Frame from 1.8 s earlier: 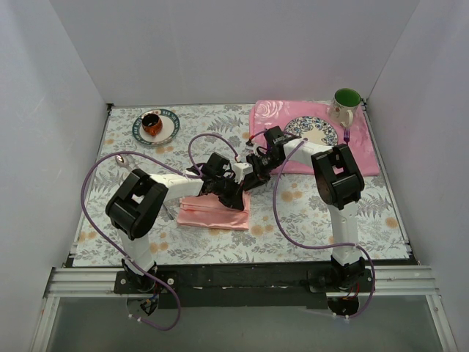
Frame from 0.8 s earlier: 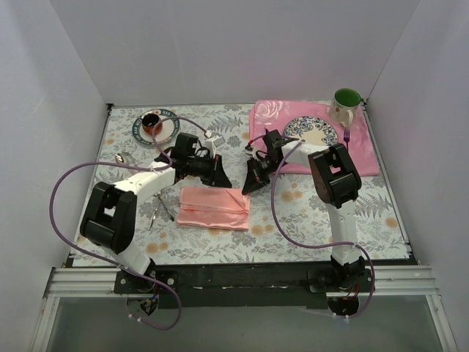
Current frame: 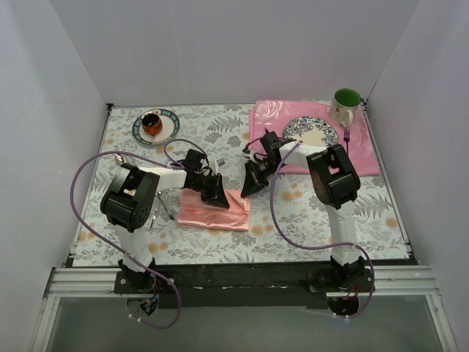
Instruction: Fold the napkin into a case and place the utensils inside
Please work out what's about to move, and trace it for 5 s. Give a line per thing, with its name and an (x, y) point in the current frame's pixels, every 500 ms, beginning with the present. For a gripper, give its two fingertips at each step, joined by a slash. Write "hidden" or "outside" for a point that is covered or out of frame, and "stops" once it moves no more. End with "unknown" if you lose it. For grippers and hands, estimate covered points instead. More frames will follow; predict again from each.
robot's left gripper: (229, 207)/(230, 207) (229, 206)/(231, 206) (239, 189)/(241, 188) (238, 192)/(246, 187) (235, 197)/(243, 191) stops
robot's right gripper: (241, 196)/(241, 196) (241, 198)/(241, 198) (242, 198)/(242, 198) (242, 198)/(242, 198) (241, 197)/(243, 197) (237, 178)/(242, 179) (237, 193)/(243, 199) (228, 190)/(234, 196) (228, 195)/(237, 202) (229, 199)/(238, 205) (223, 194)/(231, 200)

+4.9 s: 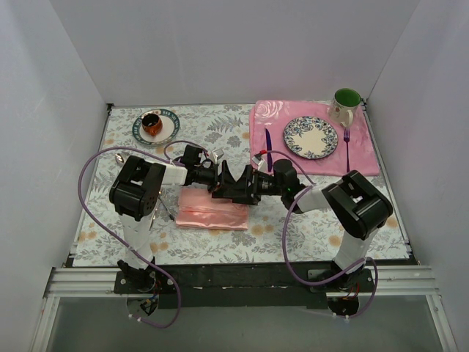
robot's left gripper: (233, 197)/(241, 190) (233, 197)/(241, 190) (233, 197)/(241, 190) (233, 196)/(240, 189) (234, 193)/(241, 186) (243, 190)/(250, 183) (242, 194)/(249, 185) (241, 189)/(247, 181) (239, 194)/(248, 183) (207, 160)/(218, 155) (211, 190)/(217, 202)
robot's right gripper: (224, 194)/(232, 200) (228, 204)/(238, 213) (226, 192)/(233, 199) (228, 199)/(238, 207) (229, 199)/(238, 207) (229, 199)/(238, 207) (229, 199)/(238, 207) (229, 199)/(238, 207) (229, 199)/(238, 207) (223, 188)/(231, 195) (224, 184)/(224, 184)

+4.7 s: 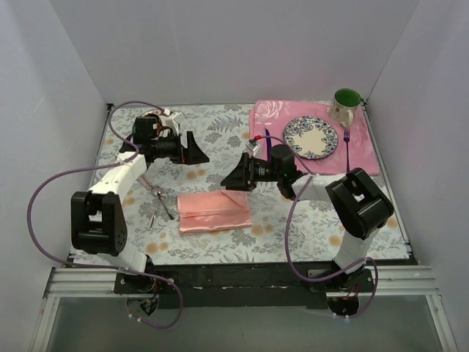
robot's left gripper: (196, 158)/(210, 160) (220, 207)/(224, 221) (226, 225)/(228, 238) (229, 223)/(230, 229) (228, 219)/(228, 221) (223, 208)/(227, 221) (200, 214)/(203, 235) (192, 216)/(193, 225) (201, 220)/(201, 222) (194, 206)/(197, 226) (188, 219)/(188, 235)
robot's right gripper: (221, 182)/(226, 186) (227, 192)/(227, 193) (234, 205)/(234, 205) stops

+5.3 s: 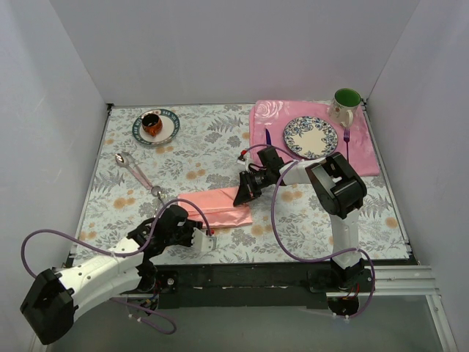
salmon pink napkin: (215, 208) (215, 207) (215, 207) (215, 207) (215, 207) (215, 207) (216, 207) (217, 206) (220, 203) (219, 201) (217, 199)
robot's left gripper: (191, 223)/(191, 231) (195, 221)/(196, 223) (193, 206)/(196, 222) (194, 217)/(196, 225) (191, 219)/(194, 234) (194, 217)/(196, 229) (197, 221)/(198, 230) (199, 224)/(199, 226) (201, 215)/(202, 217) (201, 208)/(202, 210) (200, 207)/(201, 208)
robot's right gripper: (234, 204)/(234, 204) (234, 204)/(234, 204) (234, 203)/(234, 203) (231, 198)/(231, 198) (219, 208)/(219, 208) (218, 216)/(218, 216) (219, 218)/(219, 218) (222, 214)/(223, 211) (240, 218)/(240, 205) (236, 211)/(234, 198) (231, 210)/(230, 206)

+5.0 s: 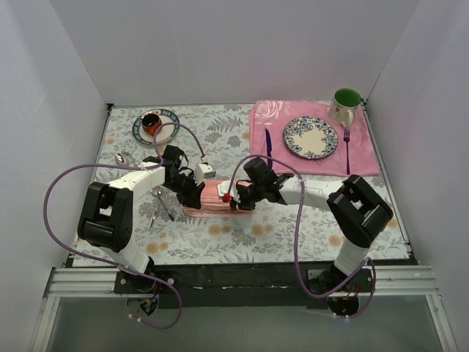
robot's left gripper: (200, 207)/(201, 208) (187, 191)/(192, 200) (196, 218)/(196, 229) (195, 214)/(194, 225) (198, 210)/(198, 217) (201, 214)/(201, 215) (196, 210)/(196, 222) (199, 210)/(199, 214) (199, 214)/(199, 216) (202, 205)/(202, 207) (198, 197)/(199, 198)
robot's right gripper: (231, 209)/(230, 206) (228, 202)/(228, 202) (228, 203)/(228, 203) (229, 200)/(229, 200) (229, 201)/(229, 201) (229, 201)/(229, 201) (229, 199)/(229, 199) (229, 199)/(229, 199) (229, 201)/(229, 201) (229, 200)/(229, 200) (226, 193)/(226, 187)

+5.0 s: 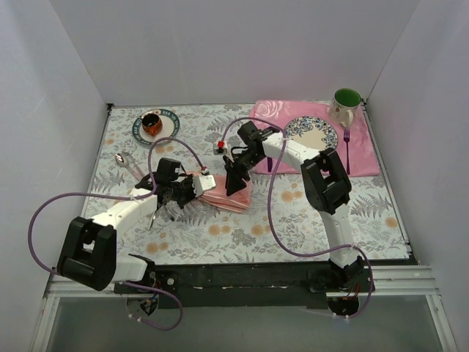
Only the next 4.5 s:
salmon pink napkin: (221, 192) (223, 191) (223, 186) (222, 183) (222, 183) (222, 189) (222, 201) stops
robot's left gripper: (198, 197)/(199, 199) (199, 192)/(200, 193) (202, 181)/(202, 182) (204, 179)/(205, 180) (204, 180)/(204, 181) (202, 187)/(203, 187) (204, 190)/(205, 190) stops
robot's right gripper: (227, 194)/(226, 188) (223, 181)/(223, 179) (225, 186)/(226, 185) (226, 186)/(227, 184) (225, 171)/(228, 166) (221, 180)/(222, 179) (225, 195)/(225, 194) (225, 195)/(225, 194) (225, 189)/(226, 182) (223, 199)/(225, 192)

